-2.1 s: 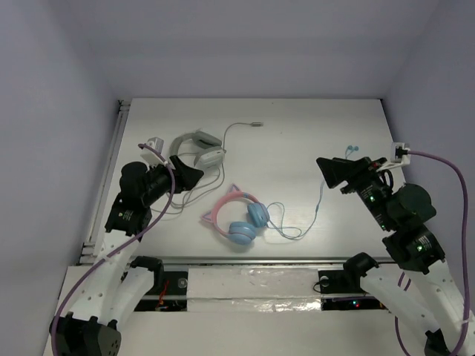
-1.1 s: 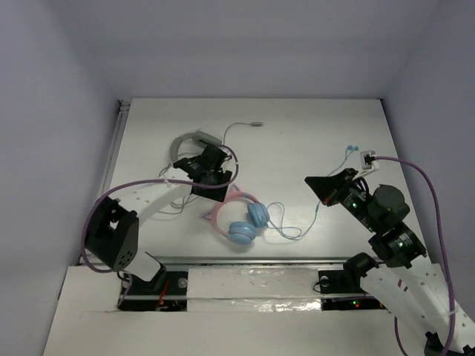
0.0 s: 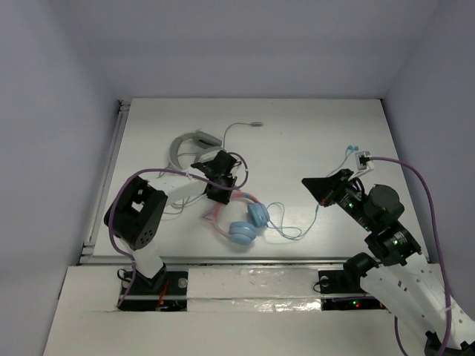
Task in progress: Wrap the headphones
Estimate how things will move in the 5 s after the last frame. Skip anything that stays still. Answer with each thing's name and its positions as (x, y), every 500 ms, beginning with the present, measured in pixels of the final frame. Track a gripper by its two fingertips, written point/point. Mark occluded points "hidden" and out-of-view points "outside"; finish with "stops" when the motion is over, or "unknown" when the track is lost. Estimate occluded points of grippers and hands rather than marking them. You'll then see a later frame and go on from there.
pink and blue cat-ear headphones: (239, 217) (249, 205) (245, 150) (246, 135) (248, 123) (242, 106) (209, 65) (185, 53) (214, 88) (238, 119) (246, 124)
robot's left gripper: (222, 202)/(227, 204) (226, 196)/(229, 197) (221, 149)/(224, 150) (222, 129)/(225, 130) (224, 117)/(227, 118) (219, 106)/(222, 106) (191, 88)/(193, 86) (160, 61)/(162, 59) (202, 111)/(204, 110) (217, 127)/(220, 126) (222, 127)/(225, 126)
robot's right gripper: (302, 179)/(302, 179) (296, 179)/(298, 179) (293, 167)/(307, 158) (276, 171)/(288, 161) (275, 189)/(277, 183) (276, 183)/(276, 183) (294, 187)/(294, 187) (302, 195)/(302, 195) (294, 174)/(307, 174) (270, 162)/(283, 156) (273, 163)/(275, 162)

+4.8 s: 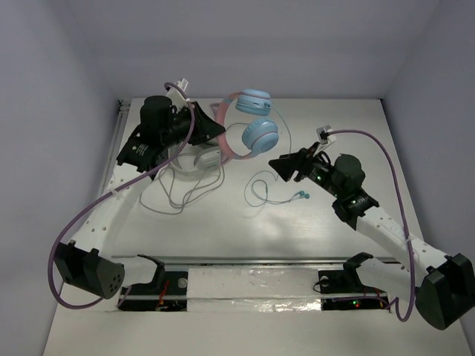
pink and blue cat-ear headphones: (248, 125) (243, 123) (247, 149) (261, 143) (264, 131) (260, 122) (247, 114) (220, 111) (228, 150) (241, 193) (247, 210)
robot's left gripper: (222, 129)/(225, 128) (217, 126)/(220, 126) (225, 153)/(228, 152) (247, 150)/(249, 149) (254, 139)/(255, 138) (248, 132)/(249, 130) (220, 125)/(223, 123) (183, 124)/(187, 122) (192, 144)/(196, 144) (217, 183)/(220, 184) (225, 196)/(229, 198)
robot's right gripper: (269, 161)/(278, 157) (285, 160)/(285, 160) (287, 134)/(287, 134) (261, 145)/(261, 145) (254, 158)/(257, 156) (250, 162)/(250, 162) (245, 180)/(245, 180) (264, 210)/(264, 210) (293, 169)/(293, 169) (283, 139)/(283, 139) (288, 120)/(288, 120)

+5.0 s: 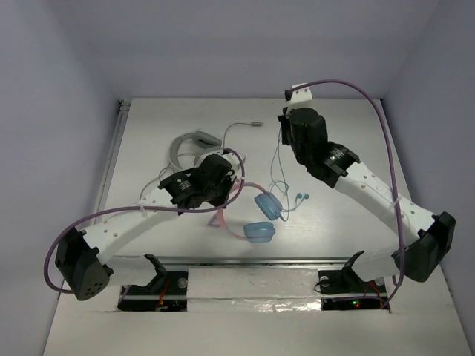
pink and blue cat-ear headphones: (248, 211) (276, 228) (279, 216) (283, 203) (269, 176) (273, 162) (277, 150) (275, 141) (271, 134) (272, 130) (264, 128)
robot's left gripper: (224, 196)/(227, 198) (255, 215)/(258, 217) (268, 201)/(272, 204) (257, 177)/(261, 180) (236, 158)/(241, 159) (237, 148)/(242, 149) (243, 139)/(248, 139) (236, 128)/(241, 128) (235, 124)/(239, 124) (237, 118)/(241, 118) (227, 112)/(232, 111)
robot's right gripper: (289, 120)/(289, 120) (281, 123)/(281, 123) (283, 141)/(283, 141) (265, 153)/(278, 146) (285, 145)/(285, 145) (287, 170)/(291, 169) (265, 180)/(275, 176) (278, 174)/(287, 170) (263, 191)/(270, 185) (256, 186)/(264, 180) (243, 192)/(243, 192)

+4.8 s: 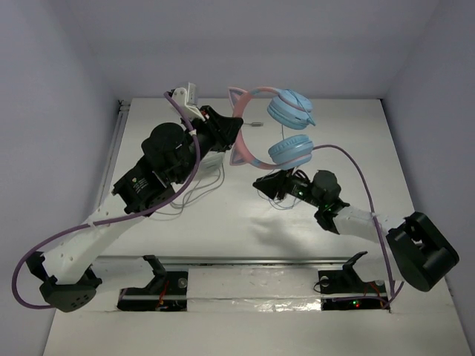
pink and blue cat-ear headphones: (273, 128) (254, 128) (235, 128) (236, 171) (244, 203) (247, 212) (249, 217) (248, 209) (247, 195) (248, 183) (251, 176)
robot's left gripper: (237, 118)/(241, 118) (208, 113)/(212, 112) (196, 128)/(201, 126) (203, 166)/(207, 165) (215, 203)/(220, 203) (220, 205)/(225, 206) (217, 205)/(222, 207) (219, 196)/(223, 198) (217, 181)/(222, 183) (218, 169)/(222, 170) (220, 161)/(224, 163)
robot's right gripper: (252, 184)/(255, 181) (238, 202)/(238, 202) (240, 227)/(240, 227) (254, 207)/(254, 207) (261, 192)/(261, 192) (271, 180)/(271, 180) (275, 171)/(280, 169) (273, 174)/(276, 174) (269, 181)/(276, 180) (261, 190)/(269, 188) (255, 195)/(263, 194)

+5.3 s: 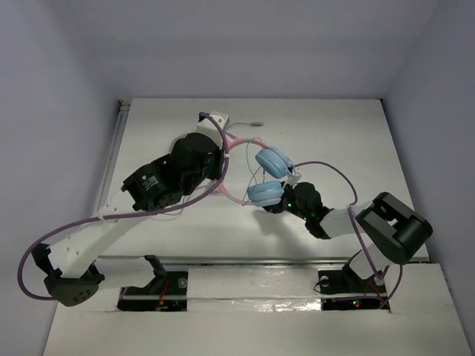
pink and blue cat-ear headphones: (254, 171) (252, 151) (252, 138) (247, 143) (237, 178) (237, 200) (240, 215) (242, 218) (246, 216) (249, 214) (249, 205)
robot's left gripper: (219, 156)/(224, 157) (220, 139)/(224, 140) (216, 128)/(221, 128) (215, 137)/(220, 137) (209, 175)/(213, 175) (212, 194)/(216, 195) (218, 201)/(222, 203) (218, 197)/(222, 199) (223, 196)/(227, 199) (223, 193)/(227, 195) (227, 185)/(231, 187)
robot's right gripper: (255, 198)/(256, 198) (251, 209)/(251, 209) (249, 226)/(249, 226) (237, 237)/(237, 237) (251, 222)/(251, 222) (270, 205)/(270, 205) (278, 193)/(278, 193) (282, 184)/(287, 182) (277, 181)/(282, 180) (280, 180)/(281, 180) (274, 192)/(274, 192)

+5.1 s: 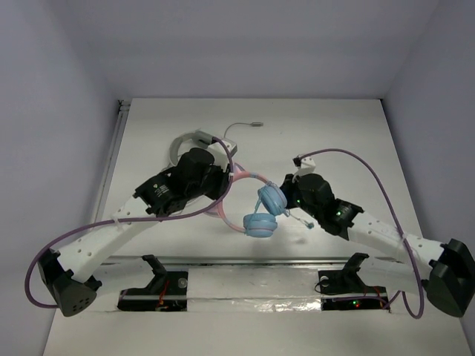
pink and blue cat-ear headphones: (249, 203) (251, 195) (259, 196) (267, 200) (262, 185) (263, 179) (263, 179) (264, 178) (265, 173) (266, 164) (266, 158)
robot's left gripper: (226, 183)/(230, 186) (227, 170)/(231, 172) (243, 171)/(247, 173) (248, 188)/(251, 189) (242, 169)/(245, 170) (243, 166)/(246, 167) (243, 165)/(246, 165) (244, 163)/(247, 164) (244, 163)/(247, 164) (245, 156)/(248, 157) (241, 144)/(244, 144)
robot's right gripper: (274, 191)/(274, 191) (255, 190)/(255, 189) (261, 177)/(268, 176) (283, 161)/(289, 160) (295, 179)/(298, 178) (278, 185)/(285, 182) (274, 189)/(280, 185) (270, 190)/(276, 188) (270, 188)/(271, 187) stops

